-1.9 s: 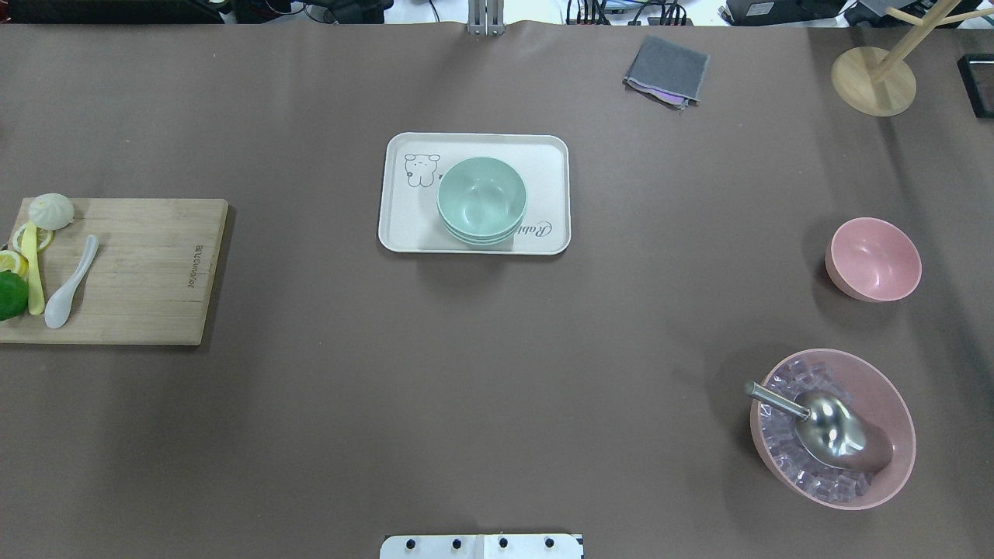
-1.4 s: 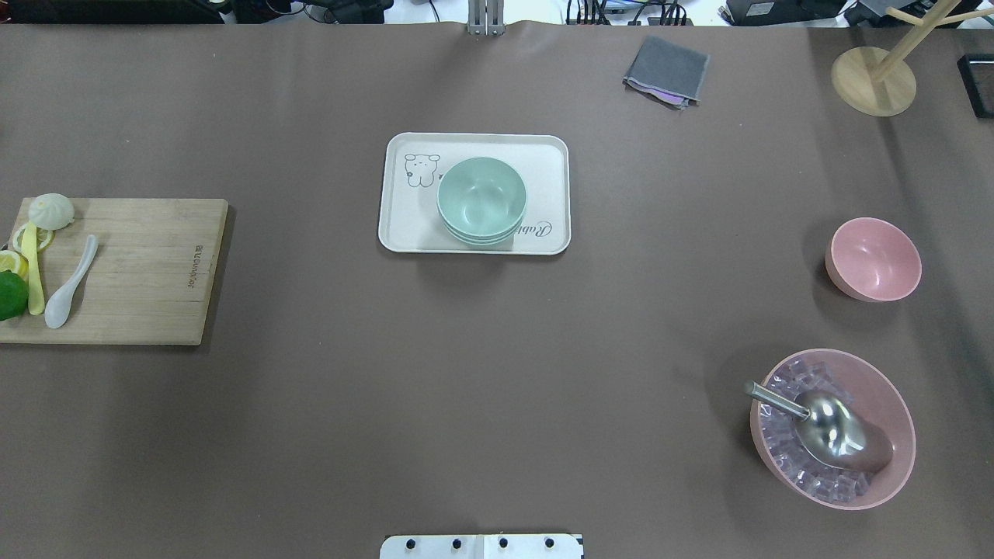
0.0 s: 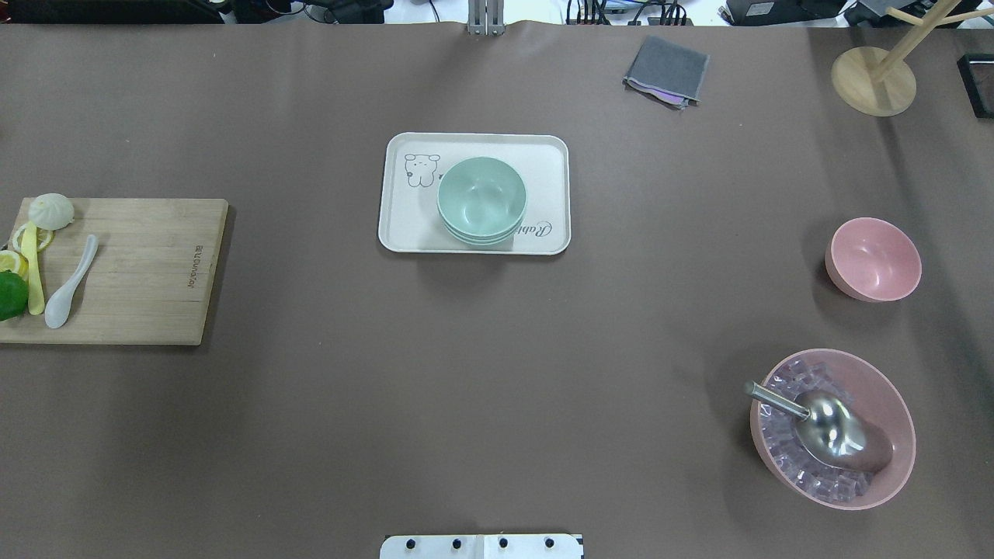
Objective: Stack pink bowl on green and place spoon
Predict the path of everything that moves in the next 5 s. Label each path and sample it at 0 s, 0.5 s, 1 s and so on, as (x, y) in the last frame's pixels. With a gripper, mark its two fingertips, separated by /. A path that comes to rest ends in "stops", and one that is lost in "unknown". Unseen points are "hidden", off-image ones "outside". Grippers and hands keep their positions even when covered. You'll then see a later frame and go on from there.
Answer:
small pink bowl: (873, 259) (873, 259) (873, 259) (873, 259) (873, 259) (873, 259) (845, 239) (765, 187) (584, 173) (486, 186) (482, 190)
robot's left gripper: outside outside outside outside outside outside outside outside outside/(21, 222) outside/(50, 229) (41, 238)/(96, 251)
robot's right gripper: outside outside outside (957, 218)/outside (902, 249)/(948, 240) (895, 264)/(926, 257) (895, 257)/(898, 257) (801, 197)/(804, 197) (614, 194)/(617, 196) (526, 208)/(529, 210) (518, 211)/(520, 212)

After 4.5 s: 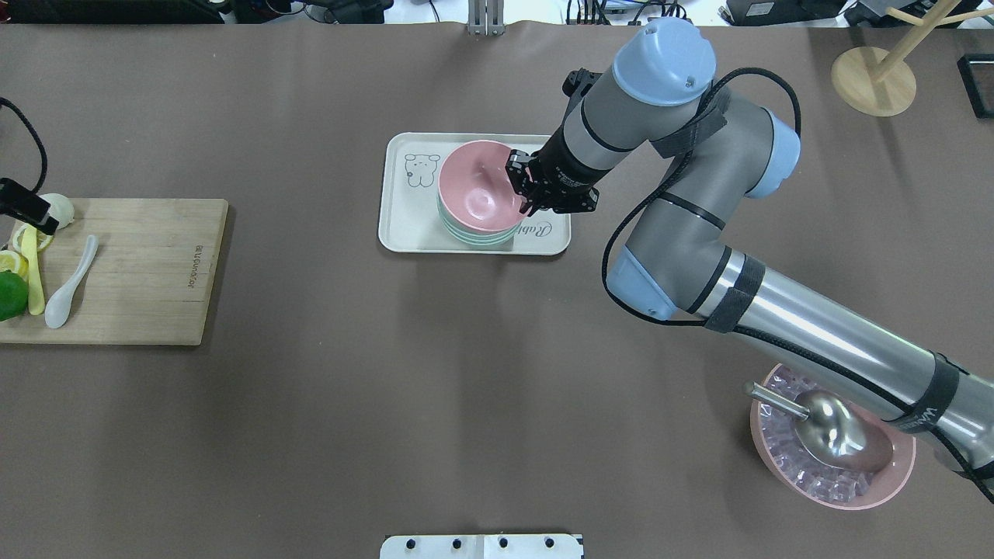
white ceramic spoon: (68, 286) (68, 286) (68, 286) (68, 286) (67, 287) (67, 287) (69, 287) (70, 286) (86, 251) (179, 206) (318, 193)
robot's left gripper: outside/(51, 230) (42, 239)/(96, 252) (50, 253)/(101, 268) (74, 244)/(116, 256) (84, 248)/(109, 256) (85, 249)/(108, 256) (91, 249)/(103, 253) (91, 247)/(101, 250) (104, 206)/(115, 209) (184, 157)/(197, 158) (344, 157)/(356, 156)
robot's right gripper: (526, 208)/(528, 210) (518, 211)/(520, 212) (500, 199)/(527, 211) (500, 193)/(554, 217) (515, 196)/(569, 220) (517, 196)/(571, 221) (521, 195)/(575, 220) (584, 177)/(638, 202) (707, 151)/(759, 174) (774, 162)/(825, 180) (925, 201)/(977, 205)

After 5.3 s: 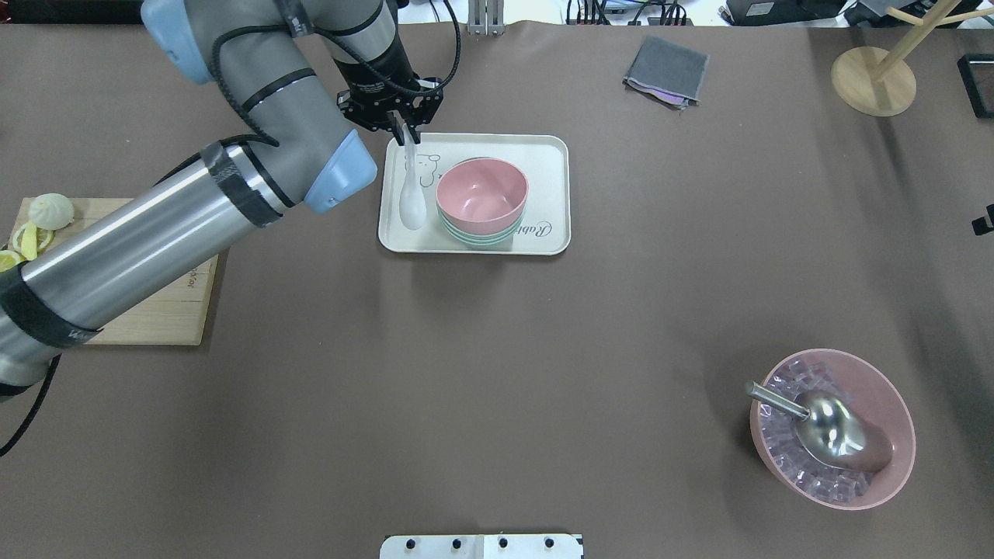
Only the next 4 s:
white ceramic spoon: (412, 185) (464, 159) (477, 169) (477, 178) stops
robot's left gripper: (402, 141)/(414, 139) (453, 111)/(466, 108) (460, 122)/(473, 120) (357, 128)/(414, 115) (145, 118)/(205, 119) outside outside outside outside
robot's right gripper: (976, 228)/outside (986, 234)/outside (985, 234)/outside (984, 233)/outside outside outside outside outside outside

